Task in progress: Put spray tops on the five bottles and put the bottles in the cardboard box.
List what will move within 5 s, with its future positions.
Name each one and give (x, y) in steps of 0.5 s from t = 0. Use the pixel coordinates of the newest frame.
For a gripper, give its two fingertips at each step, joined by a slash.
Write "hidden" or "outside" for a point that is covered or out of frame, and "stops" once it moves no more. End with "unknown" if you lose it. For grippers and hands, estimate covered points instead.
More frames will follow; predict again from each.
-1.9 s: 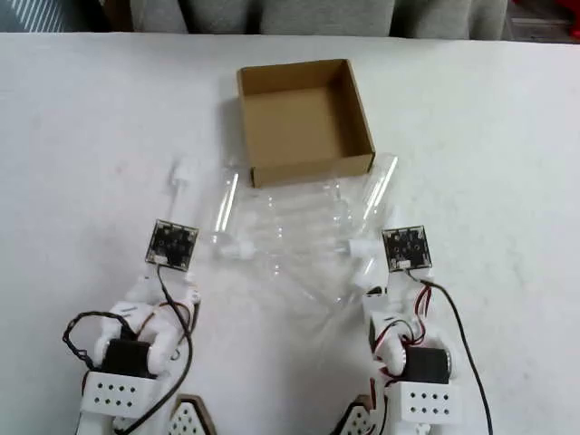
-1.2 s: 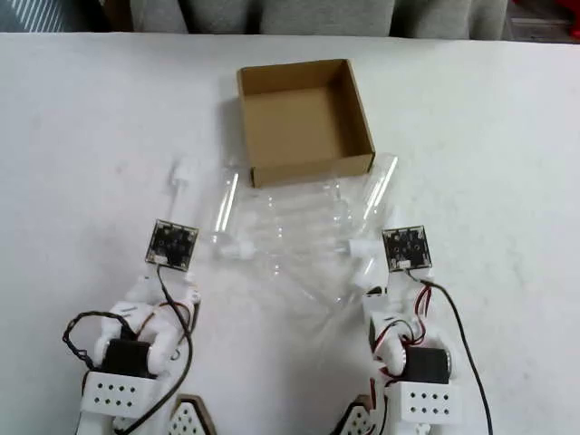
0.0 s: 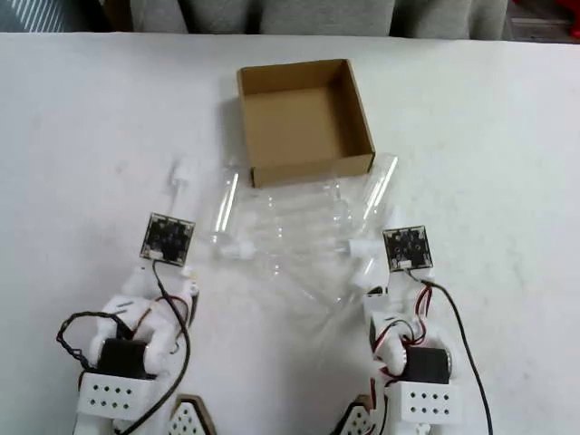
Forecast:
clear plastic bottle: (223, 203) (223, 203) (223, 203) (223, 203) (221, 203) (219, 202) (218, 202) (217, 202) (213, 199) (208, 196) (195, 196)
left gripper: (175, 258)/(184, 260) (145, 216)/(155, 217) (208, 209)/(223, 214) (230, 190)/(260, 198) (218, 182)/(255, 189) (205, 183)/(258, 194) (203, 184)/(261, 196) (204, 183)/(261, 195) (199, 185)/(251, 196) (194, 187)/(241, 197) (181, 186)/(225, 194)

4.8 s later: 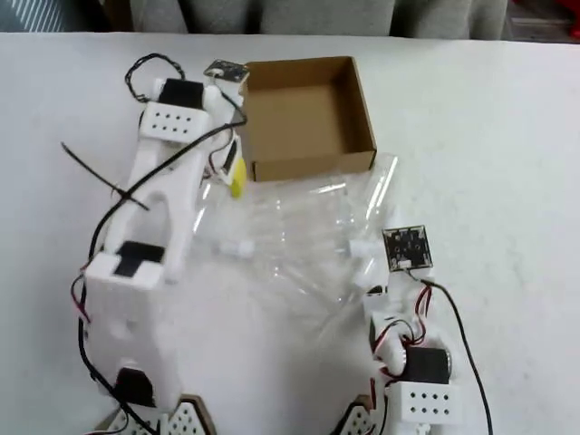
cardboard box: (308, 119) (308, 119) (308, 119) (308, 119) (308, 119) (308, 119) (306, 126) (305, 133) (308, 138) (308, 144) (309, 146)
clear plastic bottle: (205, 195) (181, 199) (157, 203) (147, 206) (146, 207) (145, 208) (145, 208) (145, 208) (145, 208) (144, 209) (140, 209)
clear plastic bottle: (374, 195) (374, 195) (374, 195) (374, 195) (374, 195) (374, 195) (377, 196) (380, 198) (382, 200) (386, 204) (388, 206)
clear plastic bottle: (303, 197) (303, 197) (303, 197) (303, 197) (303, 197) (303, 197) (303, 202) (303, 208) (304, 213) (305, 220) (305, 222)
clear plastic bottle: (306, 227) (306, 227) (306, 227) (306, 227) (306, 227) (306, 227) (306, 232) (306, 237) (306, 242) (306, 249) (306, 251)
clear plastic bottle: (301, 285) (301, 285) (301, 285) (301, 285) (301, 285) (301, 285) (300, 287) (298, 290) (295, 294) (289, 302) (286, 306)
white spray top: (395, 222) (395, 222) (395, 222) (395, 222) (395, 222) (395, 222) (397, 222) (401, 223) (406, 225) (413, 229) (415, 231)
left gripper: (191, 188)/(236, 198) (165, 184)/(210, 188) (138, 180)/(185, 179) (127, 178)/(175, 175) (126, 177)/(174, 174) (125, 177)/(173, 173) (125, 177)/(173, 173) (125, 177)/(173, 173) (125, 177)/(173, 173) (124, 177)/(172, 173) (117, 178)/(165, 174)
right gripper: (385, 275)/(393, 274) (388, 263)/(397, 262) (391, 250)/(400, 250) (386, 226)/(397, 221) (376, 192)/(390, 183) (366, 159)/(383, 144) (366, 160)/(385, 144) (368, 169)/(388, 153) (370, 179)/(391, 162) (372, 186)/(396, 169) (376, 176)/(398, 160)

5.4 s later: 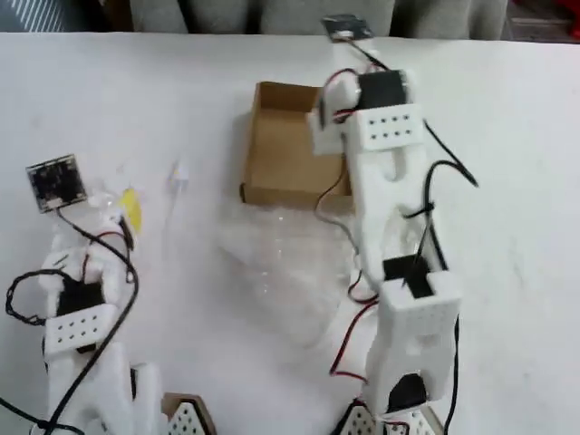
clear plastic bottle: (108, 222) (56, 244) (56, 243) (59, 241) (66, 238) (75, 235) (114, 220) (185, 202) (220, 235) (229, 239) (232, 241)
white spray top: (180, 177) (180, 177) (180, 177) hidden hidden hidden hidden (351, 27) (444, 57) (358, 36) (288, 19)
left gripper: (83, 197)/(130, 188) (13, 224)/(57, 205) (13, 222)/(58, 201) (18, 219)/(63, 199) (29, 214)/(75, 197) (40, 209)/(87, 194) (87, 190)/(135, 180) (166, 160)/(212, 153) (207, 189)/(260, 204) (217, 193)/(272, 209) (221, 198)/(275, 213)
right gripper: (343, 156)/(363, 139) (215, 170)/(235, 150) (187, 171)/(211, 155) (180, 178)/(204, 166) (176, 179)/(197, 171) (186, 169)/(200, 164) (244, 120)/(263, 115) (335, 27)/(370, 26) (419, 61)/(463, 58) (337, 38)/(377, 38) (268, 9)/(304, 10)

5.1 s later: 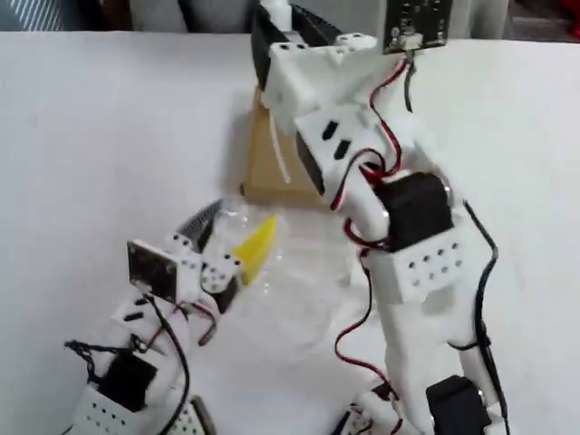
white spray top: (277, 16) (260, 42) (244, 67) (242, 75) (241, 76) (238, 80) (247, 117) (241, 161) (239, 171) (235, 179) (230, 181)
right gripper: (257, 4)/(292, 5) (244, 33)/(276, 29) (230, 63)/(260, 54) (229, 71)/(258, 61) (228, 73)/(256, 63) (224, 77)/(251, 69) (235, 121)/(261, 114) (232, 168)/(255, 159) (230, 179)/(253, 167) (225, 187)/(247, 172) (219, 188)/(241, 175)

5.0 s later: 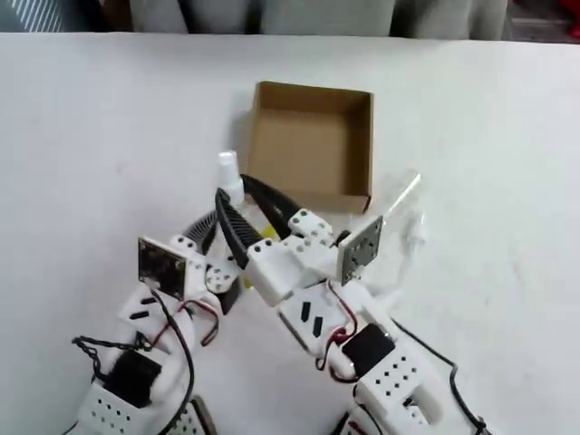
clear plastic bottle: (236, 246) (236, 246) (236, 246) (229, 240) (208, 213) (202, 195) (224, 185) (242, 166) stops
white spray top: (230, 181) (240, 188) (240, 188) (232, 183) (193, 174) (182, 165) (219, 138) (238, 106) (241, 106) (240, 106) (236, 109)
left gripper: (224, 208)/(275, 221) (226, 205)/(277, 217) (226, 205)/(278, 220) (217, 200)/(268, 215) (178, 184)/(243, 184) (165, 164)/(238, 162) (202, 137)/(266, 146) (224, 118)/(281, 126) (227, 121)/(283, 128) (227, 120)/(283, 128) (222, 120)/(280, 127)
right gripper: (219, 188)/(241, 175) (242, 198)/(270, 178) (262, 175)/(282, 162) (272, 126)/(280, 125) (278, 177)/(286, 174) (269, 236)/(277, 233) (247, 237)/(254, 233) (232, 238)/(239, 231) (243, 223)/(251, 216) (252, 208)/(260, 202) (254, 203)/(262, 197)

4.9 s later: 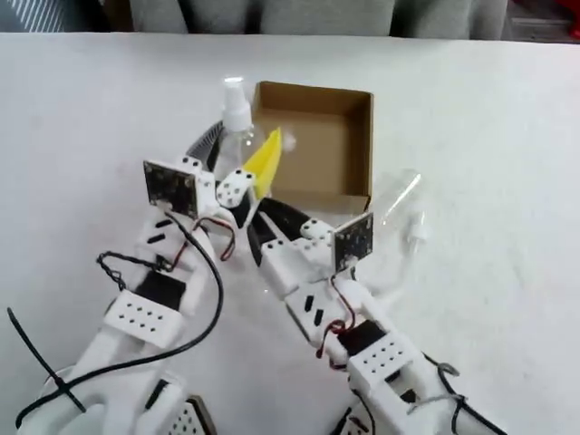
clear plastic bottle: (241, 165) (241, 164) (245, 165) (259, 127) (272, 118) (275, 111) (273, 107) (272, 103) stops
white spray top: (237, 108) (232, 112) (237, 112) (254, 75) (271, 72) (275, 66) (273, 63) stops
left gripper: (223, 120)/(280, 127) (219, 121)/(279, 126) (224, 122)/(283, 127) (242, 88)/(295, 93) (259, 79)/(304, 86) (263, 74)/(305, 81) (261, 69)/(303, 76) stops
right gripper: (253, 204)/(261, 198) (256, 198)/(266, 193) (273, 205)/(280, 201) (325, 218)/(332, 217) (340, 213)/(348, 212) stops

